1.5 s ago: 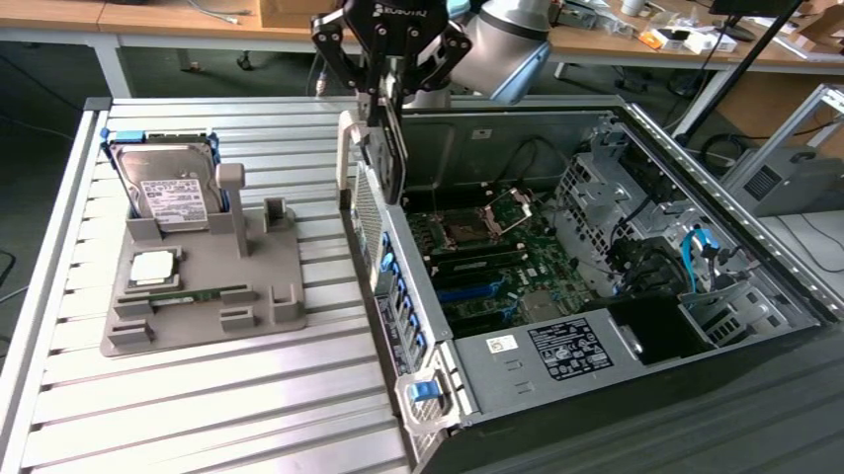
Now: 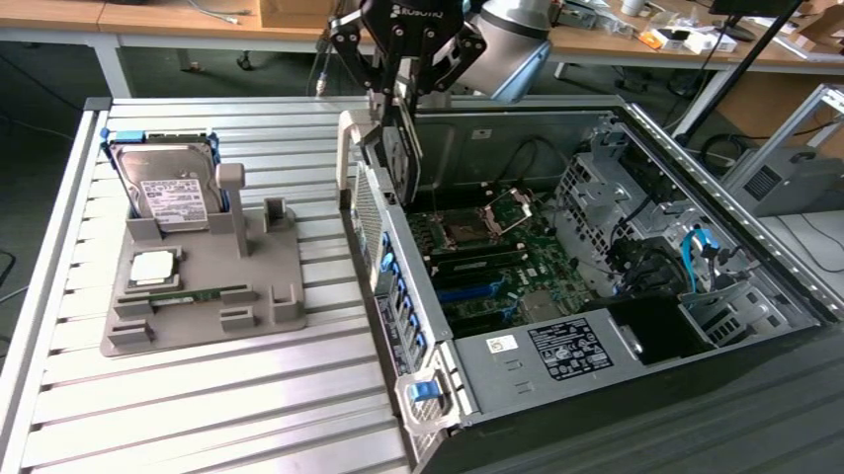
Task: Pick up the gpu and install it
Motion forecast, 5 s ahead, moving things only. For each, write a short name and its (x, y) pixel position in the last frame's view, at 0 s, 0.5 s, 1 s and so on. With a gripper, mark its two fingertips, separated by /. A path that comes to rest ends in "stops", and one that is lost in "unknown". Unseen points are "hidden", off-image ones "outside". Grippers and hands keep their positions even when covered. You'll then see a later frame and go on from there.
graphics card: (398, 145) (401, 145) (404, 145) (408, 145) (410, 145) (415, 146) (417, 146) (422, 147) (428, 148) (434, 150) (440, 151)
gripper: (404, 119)/(387, 119) (407, 120)/(389, 119) (409, 120)/(391, 120) (412, 121)/(394, 120) (415, 121)/(398, 121) (419, 121)/(402, 121) (422, 121)/(405, 121) (426, 122)/(408, 122) (431, 123)/(414, 122) (436, 124)/(419, 124) (442, 129)/(425, 129)

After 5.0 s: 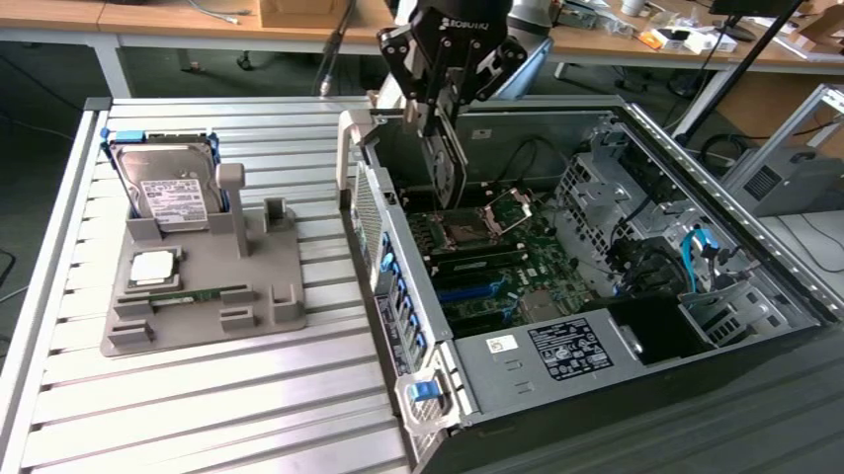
graphics card: (440, 151) (446, 153) (451, 155) (455, 156) (459, 157) (463, 158) (466, 158) (469, 159) (472, 160) (476, 161) (479, 162)
gripper: (442, 129)/(425, 129) (449, 133)/(432, 133) (453, 135)/(437, 135) (457, 136)/(441, 136) (460, 137)/(444, 137) (463, 138)/(447, 138) (466, 138)/(450, 138) (469, 139)/(453, 139) (473, 139)/(457, 140) stops

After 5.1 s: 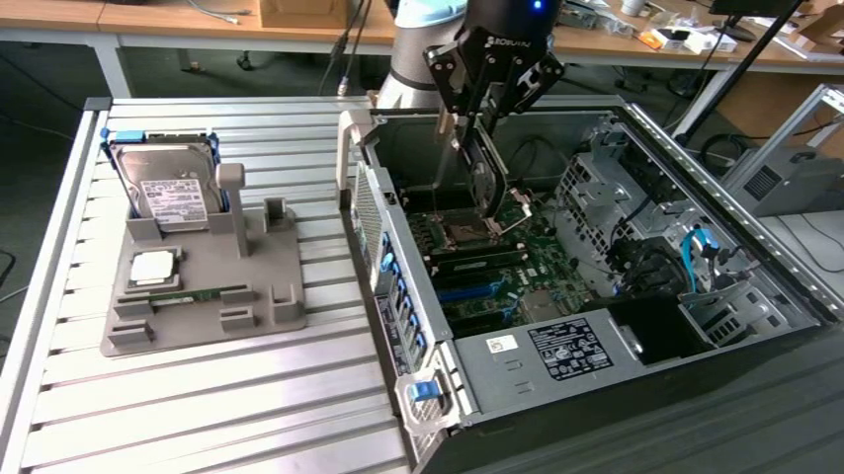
graphics card: (480, 162) (482, 163) (485, 163) (487, 164) (490, 164) (492, 165) (494, 166) (496, 166) (497, 167) stops
gripper: (480, 141)/(464, 141) (482, 142)/(467, 142) (485, 142)/(470, 142) (487, 143)/(472, 143) (489, 144)/(474, 144) (491, 144)/(476, 145) (493, 145)/(478, 145) (496, 146)/(480, 146) (497, 147)/(482, 147) stops

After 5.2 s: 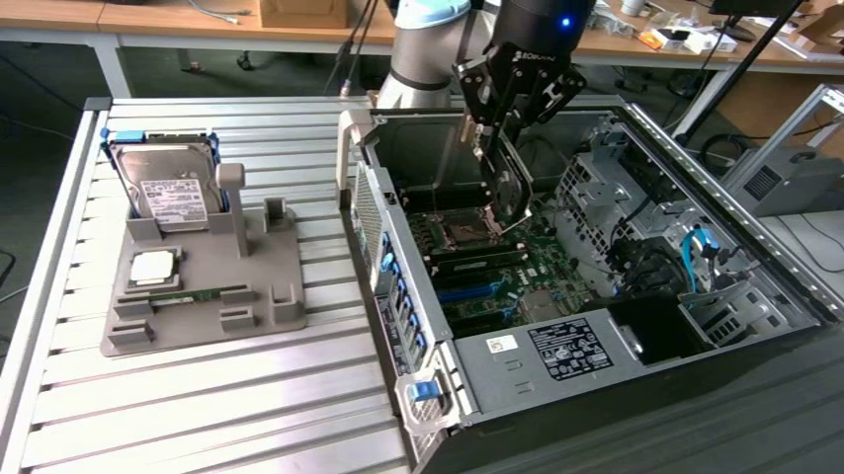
gripper: (503, 150)/(488, 150) (506, 152)/(491, 152) (508, 154)/(493, 154) (509, 155)/(494, 156) (511, 157)/(496, 157) (512, 158)/(497, 158) stops

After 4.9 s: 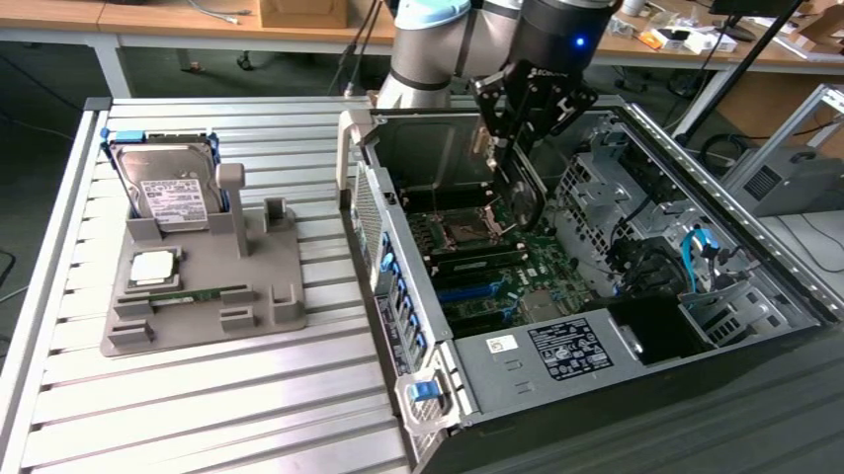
graphics card: (516, 176) (518, 177) (522, 179) (526, 180) (528, 181) (529, 182) stops
gripper: (516, 161)/(502, 161) (518, 162)/(504, 162) (524, 162)/(509, 163) (528, 164)/(514, 164) (529, 166)/(515, 166) (530, 167)/(516, 168) (530, 169)/(517, 170) stops

